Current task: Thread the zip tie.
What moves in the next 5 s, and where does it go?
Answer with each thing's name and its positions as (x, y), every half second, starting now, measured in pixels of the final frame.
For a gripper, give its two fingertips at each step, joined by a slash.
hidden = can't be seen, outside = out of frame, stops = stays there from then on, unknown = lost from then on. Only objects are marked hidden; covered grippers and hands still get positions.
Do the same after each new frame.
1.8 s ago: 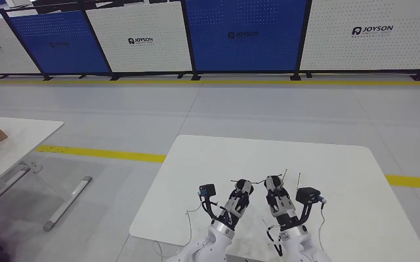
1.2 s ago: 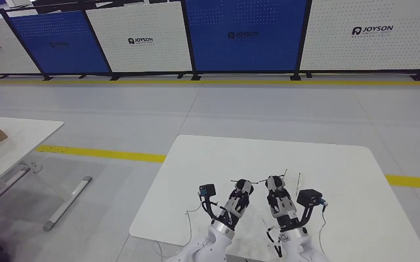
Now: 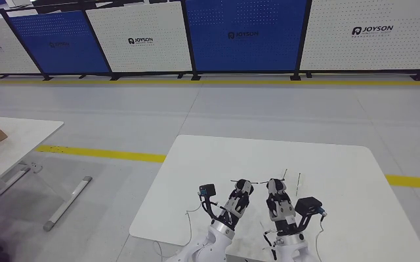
robot's right gripper: (270, 178)/(270, 178) (269, 177)/(269, 177) (268, 178)/(269, 178) (268, 178)/(268, 178) (267, 178)/(268, 178) (264, 180)/(264, 180) (263, 179)/(264, 179) (259, 180)/(266, 180) (260, 181)/(274, 181) (266, 181)/(266, 181) (269, 182)/(269, 182)

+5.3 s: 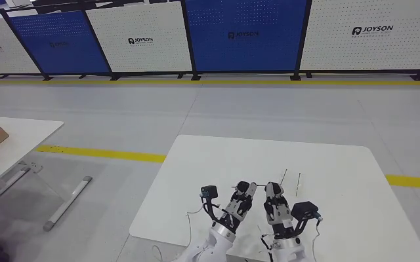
robot's right gripper: (268, 182)/(268, 182) (269, 182)/(269, 182) (263, 182)/(273, 182) (270, 186)/(298, 185) (269, 186)/(298, 185) (269, 186)/(298, 185) (269, 186)/(298, 185) (269, 186)/(298, 185) (265, 189)/(294, 179) stops

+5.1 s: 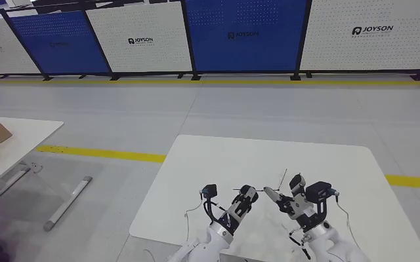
robot's left gripper: (254, 186)/(254, 186) (254, 186)/(254, 186) (254, 186)/(254, 186) (254, 186)/(254, 186) (254, 186)/(254, 186) (254, 186)/(254, 186) (259, 189)/(259, 188) (258, 188)/(258, 188) (258, 188)/(258, 188) (262, 190)/(262, 190) (261, 190)/(261, 190)
robot's right gripper: (263, 189)/(293, 177) (263, 184)/(275, 178) (267, 182)/(268, 182) (257, 194)/(281, 181) (259, 196)/(285, 181) (268, 186)/(268, 186) (267, 188)/(267, 187) (263, 192)/(274, 185) (265, 195)/(280, 185) (271, 190)/(271, 190) (271, 191)/(271, 191)

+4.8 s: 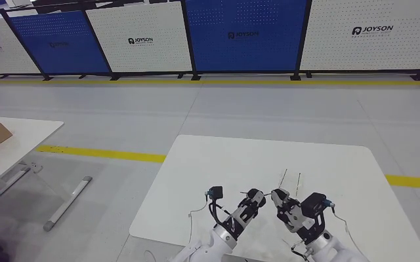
robot's left gripper: (262, 190)/(262, 190) (261, 189)/(261, 189) (259, 188)/(259, 188) (260, 190)/(261, 190) (263, 191)/(264, 191) (268, 194)/(268, 194) (268, 193)/(268, 193) (268, 194)/(269, 194) (262, 195)/(271, 195) (264, 194)/(265, 194) (264, 191)/(264, 191)
robot's right gripper: (270, 191)/(271, 190) (268, 193)/(275, 189) (272, 191)/(273, 190) (273, 191)/(273, 191) (273, 192)/(273, 192) (272, 192)/(272, 192) (272, 191)/(272, 191) (273, 192)/(274, 192) (277, 192)/(277, 192) (277, 191)/(277, 191) (273, 195)/(284, 188)

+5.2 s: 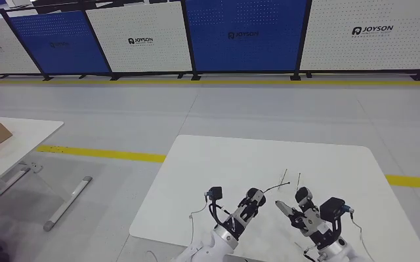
black zip tie: (257, 194) (256, 194) (257, 194) (259, 195) (261, 196) (264, 198) (266, 199) (267, 200) (268, 200) (270, 201) (272, 202)
black zip tie: (277, 186) (275, 186) (273, 186) (276, 187) (279, 188) (282, 189) (284, 191) (285, 193) (283, 196) stops
robot's left gripper: (262, 189)/(262, 189) (262, 189)/(262, 189) (261, 188)/(262, 188) (268, 193)/(268, 192) (269, 192)/(269, 192) (269, 192)/(269, 192) (271, 194)/(271, 194) (273, 195)/(273, 195) (273, 196)/(273, 196) stops
robot's right gripper: (275, 202)/(297, 189) (275, 205)/(305, 190) (277, 210)/(309, 193) (273, 207)/(303, 193) (271, 203)/(298, 190) (268, 200)/(283, 191) (269, 198)/(280, 191) (273, 196)/(277, 194) (275, 195)/(275, 195) stops

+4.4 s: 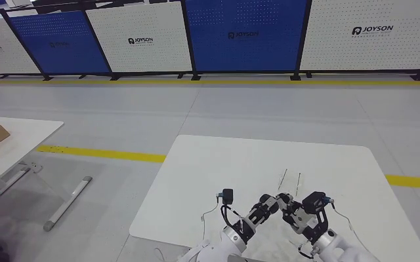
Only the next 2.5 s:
robot's left gripper: (275, 196)/(275, 196) (276, 196)/(276, 196) (280, 199)/(280, 199) (283, 202)/(283, 202) (283, 204)/(283, 204) (271, 191)/(271, 191)
robot's right gripper: (275, 196)/(275, 196) (274, 197)/(274, 196) (273, 197)/(274, 197) (274, 197)/(274, 197) (273, 197)/(274, 197) (273, 200)/(290, 190)

